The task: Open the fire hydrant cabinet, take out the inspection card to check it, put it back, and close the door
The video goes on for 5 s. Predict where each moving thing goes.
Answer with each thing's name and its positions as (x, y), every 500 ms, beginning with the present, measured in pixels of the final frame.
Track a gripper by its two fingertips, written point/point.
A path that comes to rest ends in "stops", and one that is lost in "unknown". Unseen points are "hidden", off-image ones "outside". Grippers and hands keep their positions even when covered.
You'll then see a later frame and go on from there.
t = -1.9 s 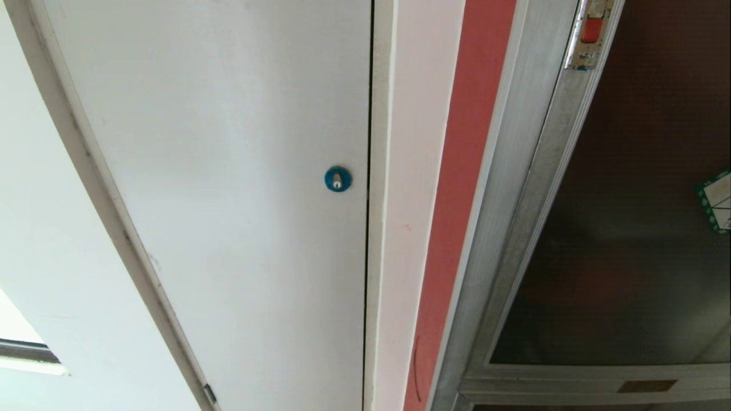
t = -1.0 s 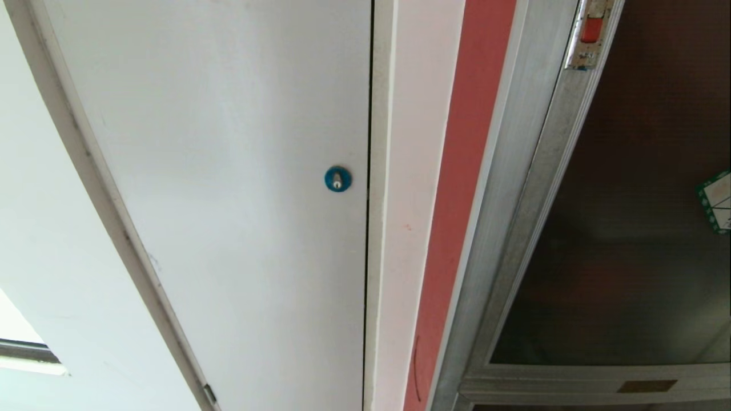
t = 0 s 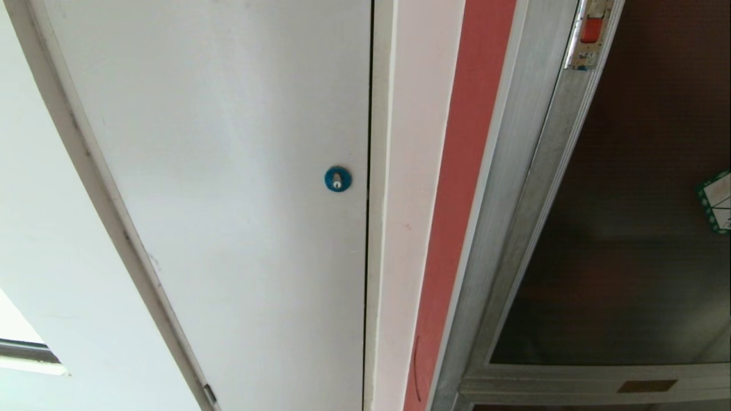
right gripper: outside outside (714, 116)/(720, 98) (656, 21)/(663, 9) (624, 13)/(627, 2) (601, 17)/(603, 6) (595, 23)/(597, 11) (589, 29)/(592, 18) (585, 34)/(589, 23) (602, 57)/(604, 45) (632, 94)/(635, 79)

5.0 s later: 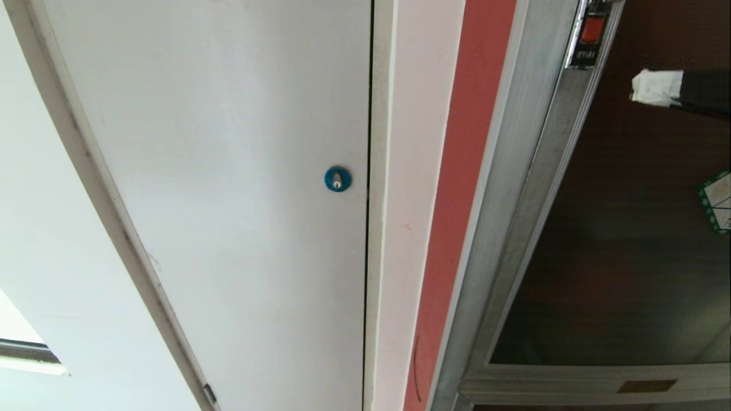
right gripper: (632, 94)/(635, 79) (614, 97)/(620, 83) (609, 79)/(638, 65) (586, 37)/(653, 27) (569, 9)/(655, 2) (559, 2)/(638, 0) (558, 1)/(621, 0) (572, 0)/(604, 2) (585, 0)/(598, 2) (597, 0)/(607, 1) (611, 0)/(620, 0)

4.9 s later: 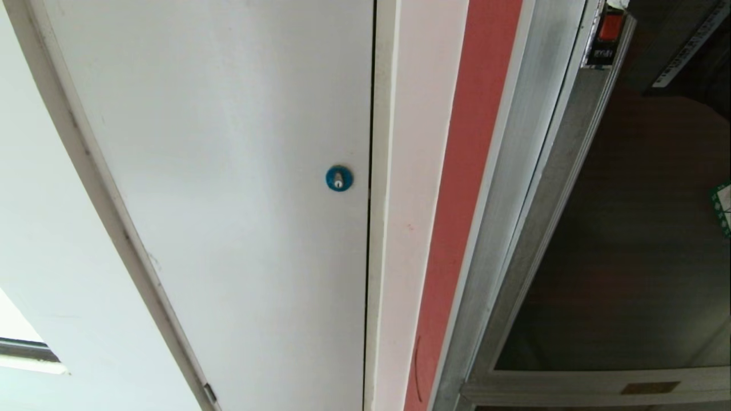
metal-framed glass cabinet door: (632, 213) (636, 219) (640, 225) stops
right gripper: (605, 0)/(614, 0) (627, 0)/(636, 0) (649, 0)/(657, 0) (665, 4)/(672, 3) (657, 24)/(664, 17) (648, 44)/(655, 30) (675, 100)/(682, 85) outside outside outside outside

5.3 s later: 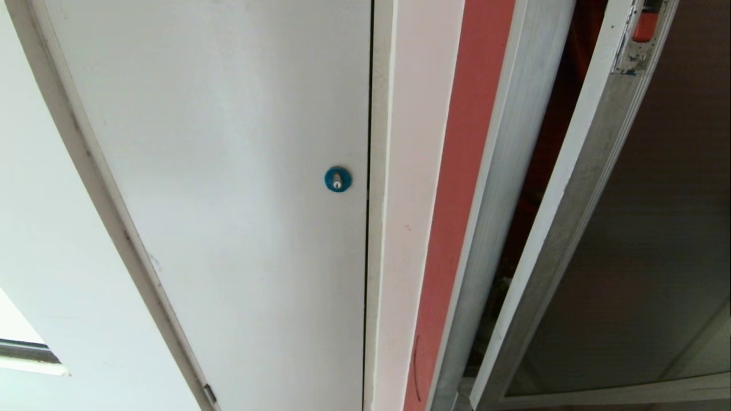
left gripper: outside outside outside outside outside outside (130, 312)/(128, 305) (293, 241)/(291, 236) (405, 227)/(405, 222) (463, 239)/(463, 234) (486, 247)/(486, 242)

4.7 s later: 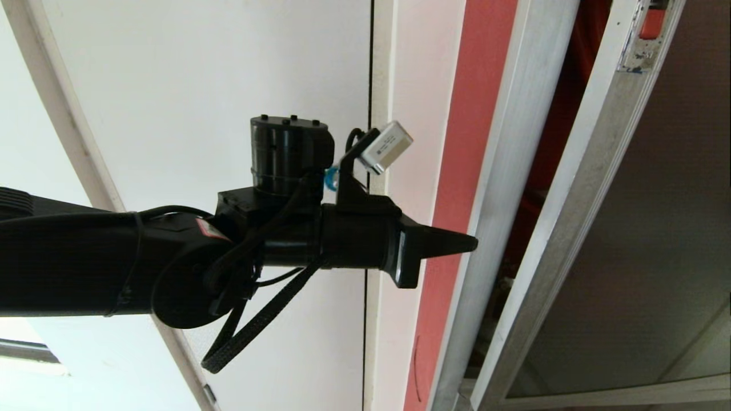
metal-framed glass cabinet door: (640, 227) (640, 227) (640, 227) (640, 227) (644, 232) (656, 258) (675, 302) (695, 347) (719, 395) hidden hidden
left gripper: (476, 245)/(476, 241) (492, 247)/(492, 243) (507, 250)/(507, 245) (525, 253)/(525, 249) (541, 263)/(541, 257) (569, 285)/(569, 279) (612, 315)/(612, 308) (657, 347)/(657, 341) (710, 389)/(709, 383) (720, 405)/(719, 401) (712, 410)/(710, 410)

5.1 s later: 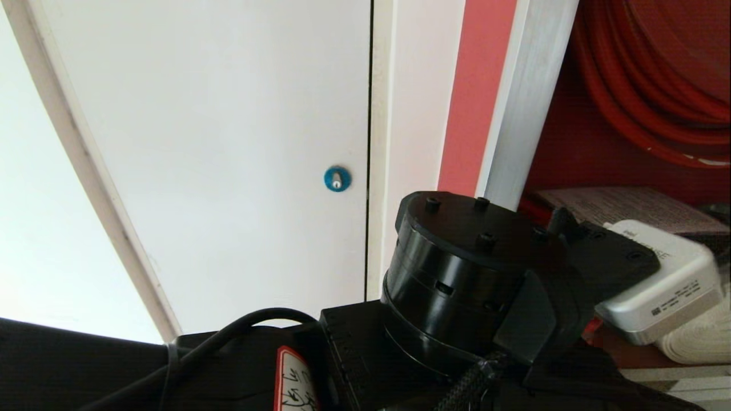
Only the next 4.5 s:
left gripper: (710, 410)/(709, 410) (503, 332)/(502, 327) (319, 274)/(318, 268) (169, 263)/(167, 257) (72, 276)/(69, 269) outside outside outside outside outside

